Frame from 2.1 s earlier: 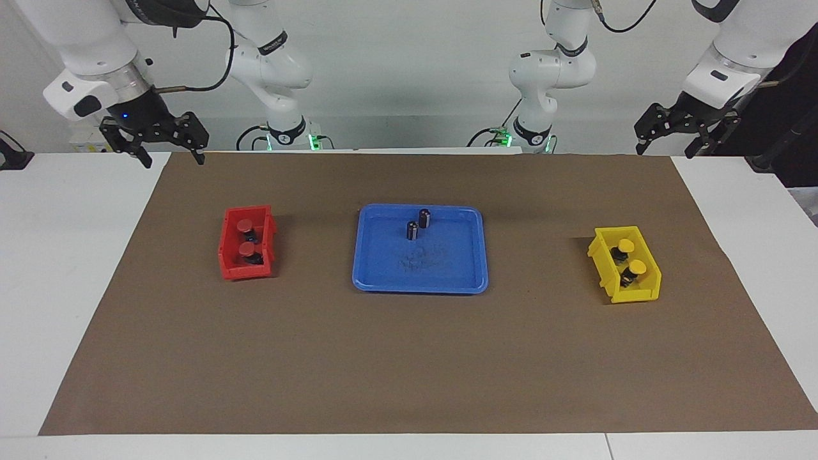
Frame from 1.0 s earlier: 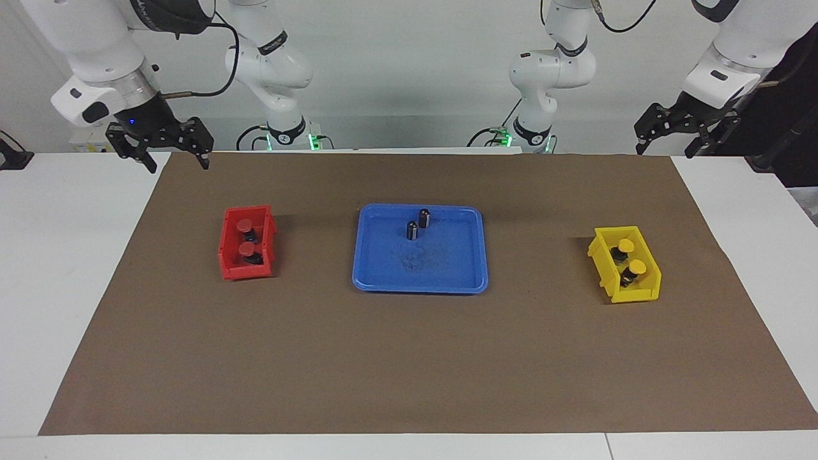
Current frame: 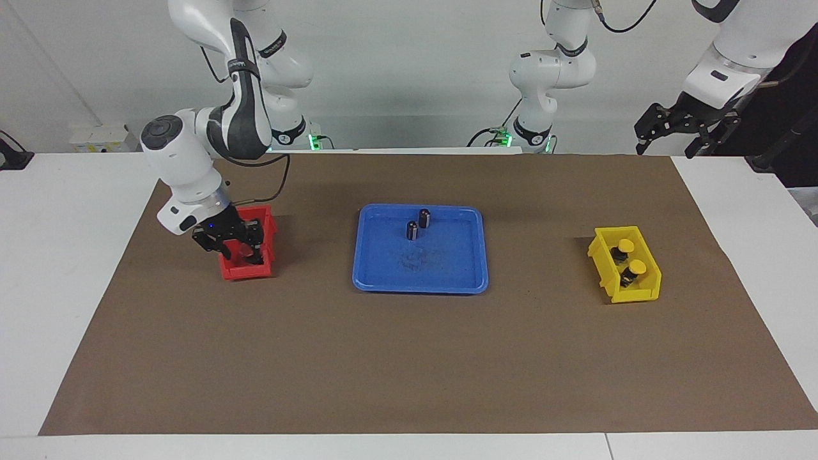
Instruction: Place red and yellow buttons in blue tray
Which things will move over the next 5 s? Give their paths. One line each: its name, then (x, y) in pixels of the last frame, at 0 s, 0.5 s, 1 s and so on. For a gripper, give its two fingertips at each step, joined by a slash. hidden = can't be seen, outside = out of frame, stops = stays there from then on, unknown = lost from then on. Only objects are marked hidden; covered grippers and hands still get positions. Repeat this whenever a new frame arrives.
red push button: (251, 253) (251, 253) (251, 253) (250, 252) (244, 247) (270, 237) (405, 242) (410, 256) stops
robot's left gripper: (642, 151)/(688, 154) (642, 151)/(688, 154) (642, 151)/(688, 154) (642, 151)/(688, 154) (642, 151)/(688, 154) (642, 151)/(688, 154) (642, 151)/(688, 154) (656, 160)/(700, 159) (651, 235)/(686, 233) (637, 279)/(665, 278) (630, 277)/(657, 275)
robot's right gripper: (229, 257)/(257, 254) (237, 260)/(262, 256) (233, 259)/(258, 255) (234, 257)/(255, 253) (232, 250)/(248, 247) (269, 238)/(288, 235) (398, 243)/(414, 243) (402, 256)/(417, 256) (398, 259)/(422, 259) (287, 229)/(325, 227) (202, 208)/(234, 201)

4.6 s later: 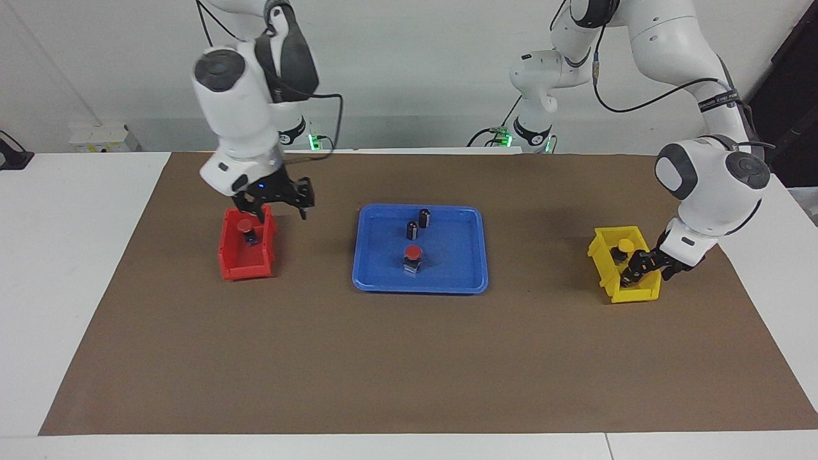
red push button: (248, 231) (248, 231) (248, 231) (248, 231) (248, 229) (275, 223) (323, 227) (337, 233) (359, 243) (371, 249) (380, 253)
yellow push button: (633, 272) (633, 272) (633, 272) (633, 272) (626, 256) (505, 262) (453, 268) (445, 265) stops
robot's left gripper: (636, 279)/(664, 278) (630, 277)/(657, 275) (626, 274)/(652, 273) (631, 273)/(646, 272) (634, 253)/(650, 252) (492, 260)/(509, 259) (444, 271)/(459, 270) (439, 267)/(455, 265) (455, 263)/(484, 259) (598, 244)/(634, 241) (626, 241)/(653, 241)
robot's right gripper: (262, 219)/(300, 216) (208, 212)/(239, 205) (232, 234)/(259, 228) (236, 232)/(260, 227) (240, 229)/(255, 225) (270, 222)/(287, 219) (316, 225)/(333, 223) (325, 229)/(343, 227) (350, 242)/(367, 240) (365, 245)/(381, 244) (374, 252)/(389, 251)

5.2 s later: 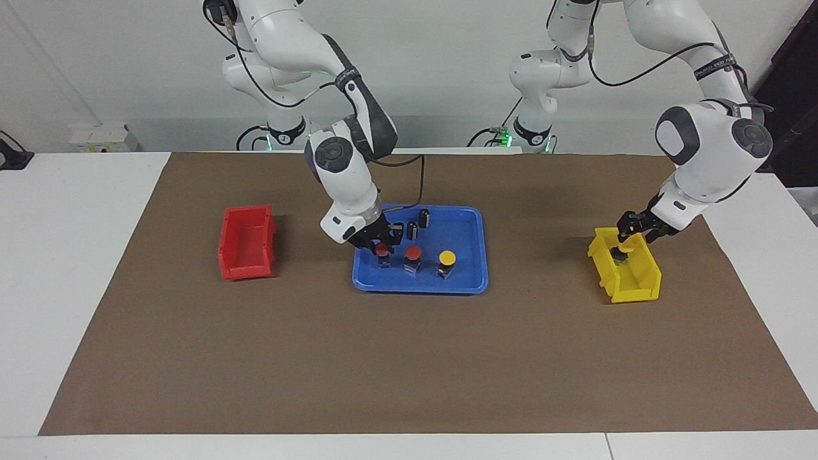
yellow push button: (622, 250) (622, 250) (622, 250) (622, 250) (626, 247) (552, 246) (485, 251) (470, 252) stops
robot's left gripper: (622, 240)/(647, 240) (619, 243)/(644, 243) (618, 247)/(643, 247) (615, 247)/(640, 247) (623, 245)/(638, 245) (574, 232)/(590, 231) (479, 248)/(494, 247) (465, 248)/(479, 246) (465, 251)/(482, 250) (478, 240)/(513, 235) (573, 221)/(611, 217)
robot's right gripper: (376, 253)/(391, 252) (342, 244)/(380, 241) (246, 207)/(288, 209) (152, 174)/(199, 177) stops

